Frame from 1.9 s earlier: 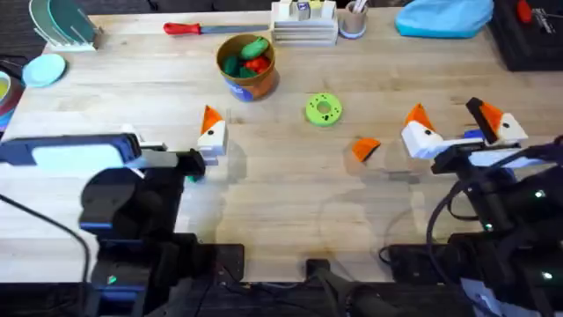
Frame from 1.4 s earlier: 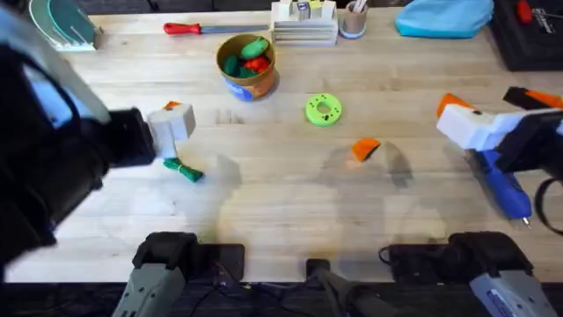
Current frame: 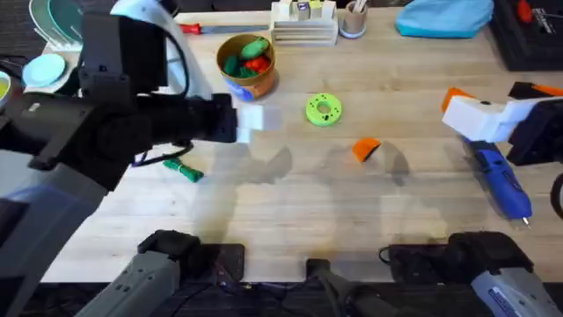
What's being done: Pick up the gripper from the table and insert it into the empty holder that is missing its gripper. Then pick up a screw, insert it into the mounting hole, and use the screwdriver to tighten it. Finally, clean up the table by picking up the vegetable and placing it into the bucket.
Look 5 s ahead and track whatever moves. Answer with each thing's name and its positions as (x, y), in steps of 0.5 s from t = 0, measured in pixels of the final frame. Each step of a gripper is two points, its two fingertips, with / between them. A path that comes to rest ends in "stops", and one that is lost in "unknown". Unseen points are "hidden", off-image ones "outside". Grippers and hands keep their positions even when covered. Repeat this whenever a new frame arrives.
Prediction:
left gripper: (195, 81)/(257, 113) (220, 52)/(293, 97) (239, 36)/(322, 90) (240, 71)/(317, 123) (242, 105)/(312, 155) (242, 119)/(310, 168) stops
right gripper: (451, 88)/(512, 88) (451, 88)/(512, 88) (451, 88)/(512, 88) (451, 88)/(512, 88) (451, 88)/(512, 88) (451, 88)/(512, 88) (442, 94)/(500, 93) (403, 120)/(448, 115) (388, 133)/(420, 125) (374, 146)/(392, 135) (356, 154)/(365, 142)

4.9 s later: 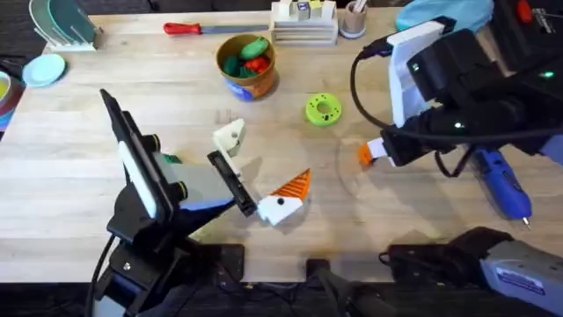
orange gripper finger with black pad: (366, 149) (337, 144) (307, 140) (278, 136) (265, 138) (255, 140) (249, 140) stops
right gripper: (362, 156)/(370, 143) (335, 147)/(344, 141) (309, 138)/(317, 139) (283, 129)/(290, 137) (270, 129)/(277, 138) (257, 129)/(264, 140) (249, 127)/(257, 140) (248, 126)/(256, 139) (249, 123)/(260, 139) stops

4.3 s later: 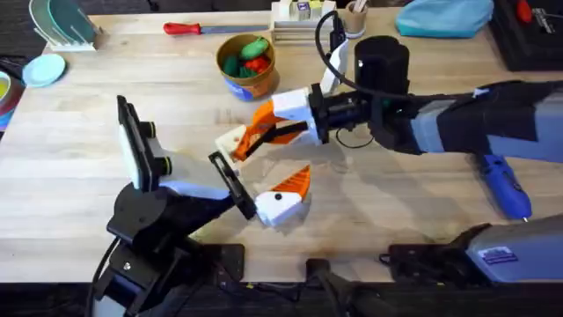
orange gripper finger with black pad: (251, 142) (250, 141) (249, 140) (242, 135) (237, 123) (228, 125) stops
left gripper: (245, 125)/(310, 164) (244, 125)/(309, 164) (244, 125)/(309, 164) (235, 120)/(303, 154) (224, 117)/(295, 142) (217, 116)/(289, 133) stops
right gripper: (252, 119)/(264, 137) (253, 121)/(263, 137) (255, 124)/(262, 137) (245, 116)/(252, 129) (243, 107)/(249, 119) (234, 108)/(239, 121) (229, 109)/(235, 123) (226, 108)/(233, 122) (225, 107)/(232, 122) (225, 107)/(232, 122) (221, 108)/(231, 124)

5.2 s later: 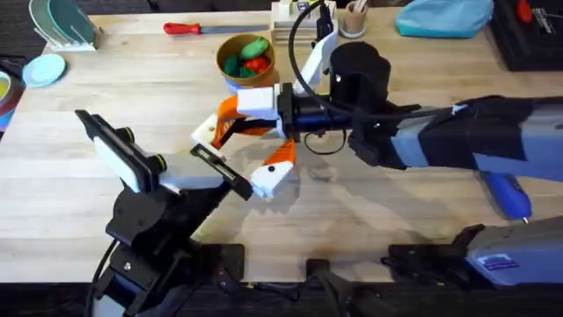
orange gripper finger with black pad: (226, 127) (227, 125) (235, 129) (249, 137) (262, 144) (257, 144) (249, 138) (246, 137) (250, 139) (255, 141) (259, 143)
left gripper: (216, 113)/(293, 134) (214, 111)/(291, 132) (223, 115)/(297, 144) (240, 121)/(308, 166) (257, 128)/(319, 188) (252, 125)/(315, 180) (243, 121)/(311, 169) (241, 120)/(309, 164) (245, 122)/(311, 169) (248, 123)/(313, 174) (252, 125)/(316, 179)
right gripper: (218, 109)/(230, 126) (238, 94)/(254, 115) (250, 99)/(265, 118) (258, 117)/(268, 131) (266, 135)/(272, 144) (260, 133)/(266, 144) (252, 124)/(258, 137) (248, 122)/(255, 136) (250, 121)/(258, 135) (252, 119)/(262, 134) (253, 117)/(265, 133)

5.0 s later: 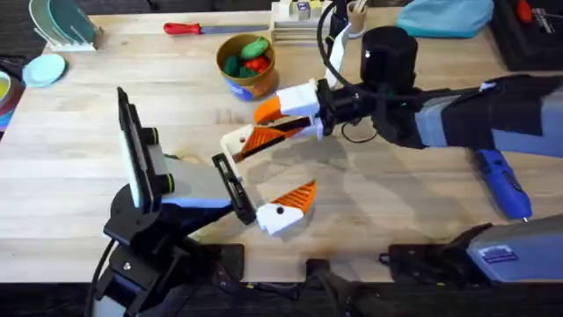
green ring-shaped screw holder: hidden (324, 109) (324, 109) (324, 109) (324, 110) (325, 110) (327, 110) (331, 111) (334, 111) stops
right gripper: (253, 117)/(265, 133) (286, 57)/(301, 81) (305, 58)/(320, 73) (315, 100)/(329, 94) (317, 118)/(331, 106) (320, 119)/(329, 111) (324, 117)/(330, 112) (327, 113)/(333, 108) (330, 110)/(335, 105) (332, 96)/(337, 93) (304, 101)/(309, 97)

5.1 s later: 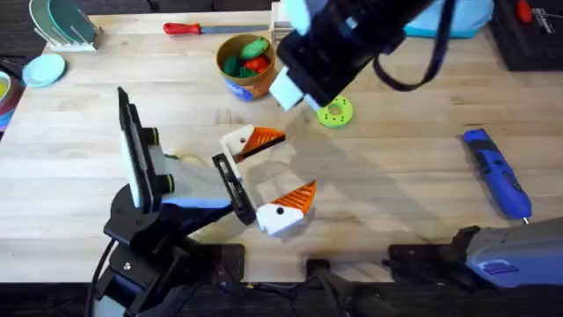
right gripper: (296, 103)/(302, 100) (258, 128)/(263, 124) (251, 134)/(256, 130) (244, 139)/(249, 135) (241, 142)/(247, 138) (241, 142)/(247, 138) (241, 143)/(247, 138) (282, 124)/(298, 112) (324, 106)/(349, 86) (370, 137)/(410, 110) (392, 179)/(427, 145)

